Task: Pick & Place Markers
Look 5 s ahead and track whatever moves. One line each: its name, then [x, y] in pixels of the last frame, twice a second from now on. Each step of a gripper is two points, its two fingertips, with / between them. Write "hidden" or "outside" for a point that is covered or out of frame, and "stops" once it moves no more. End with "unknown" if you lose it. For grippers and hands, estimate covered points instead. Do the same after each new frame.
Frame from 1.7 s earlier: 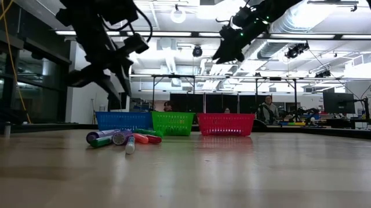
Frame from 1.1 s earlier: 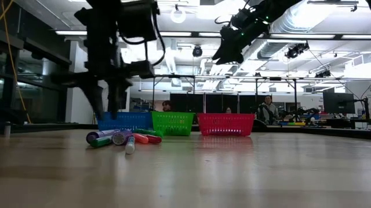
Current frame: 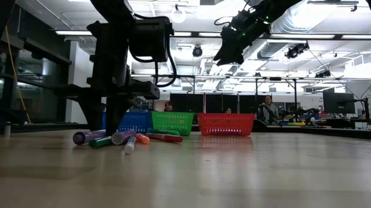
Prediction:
purple marker: [92, 136] [90, 136] [94, 131] [121, 103] [148, 82] [163, 93] [166, 105] [166, 106] hidden hidden hidden
green highlighter: [163, 133] [173, 134] [179, 134] stops
robot's left gripper: [81, 149]/[93, 151] [81, 150]/[91, 152] [88, 142]/[94, 142] [112, 102]/[117, 102] [152, 81]/[156, 80] [167, 91]/[170, 89] [166, 102]/[170, 101] [166, 112]/[171, 110] [161, 111]/[170, 109] [160, 80]/[168, 80] [150, 55]/[155, 51]
robot's right gripper: [214, 61]/[217, 66] [214, 61]/[216, 66] [214, 61]/[217, 66] [214, 61]/[217, 66] [215, 61]/[217, 66] [215, 62]/[218, 67] [216, 62]/[218, 67] [216, 62]/[218, 67] [216, 62]/[218, 67] [222, 57]/[225, 62] [217, 46]/[222, 51]

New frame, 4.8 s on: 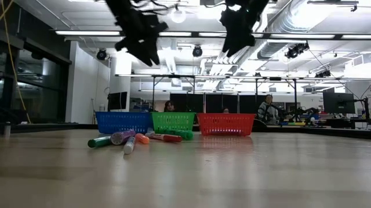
green highlighter: [176, 134] [176, 134] [176, 134] [176, 134] [177, 134] [182, 134] [192, 130] [201, 103] [196, 73] [184, 79] [180, 102]
robot's left gripper: [152, 66]/[158, 64] [149, 47]/[151, 41] [146, 38]/[147, 31] [146, 37]/[146, 29] [141, 39]/[142, 31] [141, 39]/[142, 31] [139, 42]/[140, 34] [139, 43]/[139, 35] [139, 43]/[139, 35] [133, 29]/[133, 21] [128, 26]/[127, 18]
robot's right gripper: [223, 53]/[227, 57] [205, 41]/[212, 48] [190, 96]/[201, 99] [168, 117]/[182, 120] [170, 131]/[184, 131] [176, 144]/[186, 144] [192, 150]/[196, 150] [203, 106]/[206, 108] [194, 76]/[198, 78] [184, 77]/[187, 79] [175, 99]/[179, 101]

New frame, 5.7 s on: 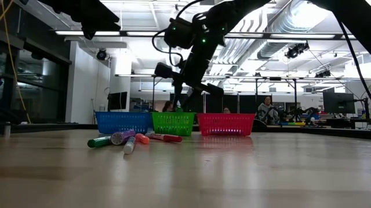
red pen: [163, 138] [163, 138] [163, 138] [163, 138] [163, 138] [163, 138] [166, 138] [170, 138] [178, 129] [179, 89] [175, 33]
robot's left gripper: [120, 28]/[119, 21] [119, 28]/[118, 20] [115, 29]/[114, 21] [115, 31]/[114, 23] [115, 31]/[114, 23] [112, 35]/[111, 28] [112, 37]/[111, 29] [111, 37]/[111, 30] [109, 40]/[109, 33] [110, 39]/[109, 32] [126, 18]/[126, 9]
robot's right gripper: [174, 108]/[178, 109] [173, 108]/[181, 111] [167, 95]/[175, 99] [168, 93]/[175, 95] [165, 117]/[174, 118] [156, 126]/[166, 126] [167, 145]/[175, 143] [184, 154]/[185, 154] [193, 135]/[195, 135] [182, 92]/[183, 92] [175, 32]/[176, 33]

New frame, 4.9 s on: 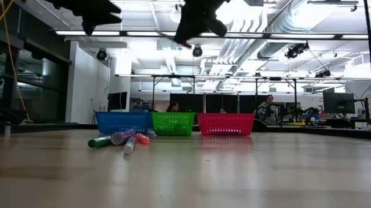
red pen: [175, 40] [173, 5] [171, 2] [172, 5] [171, 6] [166, 12] [154, 41] [138, 69] [135, 84] [131, 99] hidden
robot's left gripper: [121, 22]/[121, 13] [144, 1]/outside outside outside outside outside [149, 31]/[150, 30] [129, 61]/[130, 60] [124, 83]/[126, 82] [119, 94]/[120, 93] [117, 105]/[118, 104]
robot's right gripper: [177, 43]/[178, 43] [169, 3]/[170, 4] outside [167, 2]/[168, 3] [167, 2]/[168, 3] [167, 2]/[172, 9] [215, 22]/[222, 23] [235, 34]/[241, 32] [239, 41]/[243, 38] [239, 44]/[243, 42] [236, 44]/[240, 42]

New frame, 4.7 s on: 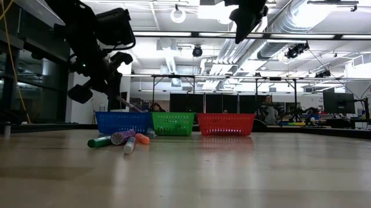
robot's left gripper: [116, 97]/[118, 96] [116, 106]/[120, 103] [115, 104]/[121, 99] [117, 77]/[123, 71] [139, 61]/[145, 55] [145, 66]/[151, 59] [133, 81]/[140, 74] [121, 96]/[131, 91] [111, 98]/[122, 94] [102, 104]/[113, 100] [92, 111]/[104, 108]
robot's right gripper: [238, 44]/[242, 42] [236, 44]/[239, 42] [236, 44]/[239, 42] [235, 44]/[239, 42] [235, 44]/[238, 43] [235, 44]/[238, 43] [234, 45]/[237, 44] [235, 47]/[237, 47] stops

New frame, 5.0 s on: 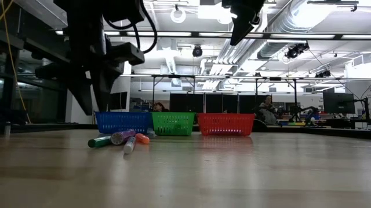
marker with dark green cap: [103, 141] [103, 141] [103, 141] [163, 143] [194, 142] stops
thick purple marker: [123, 137] [123, 137] [123, 137] [185, 139] [203, 138] stops
white marker with black cap: [130, 145] [130, 145] [130, 145] [192, 147] [235, 150] [274, 153] [310, 154] [345, 155] [361, 155] [364, 154] [367, 152]
orange highlighter: [142, 138] [142, 138] [142, 138] [201, 139] hidden hidden hidden hidden hidden hidden hidden
robot's left gripper: [92, 111]/[104, 108] [100, 121]/[112, 119] [103, 133]/[115, 131] [110, 138]/[122, 135] [134, 119]/[145, 117] [136, 83]/[144, 81] [135, 61]/[140, 61] [127, 63]/[130, 62] stops
robot's right gripper: [232, 46]/[235, 46] [232, 46]/[235, 46] [232, 46]/[235, 46] [233, 46]/[235, 47] [262, 78]/[264, 79] [282, 84]/[291, 90] [293, 81]/[312, 89] [343, 104]/outside outside outside outside

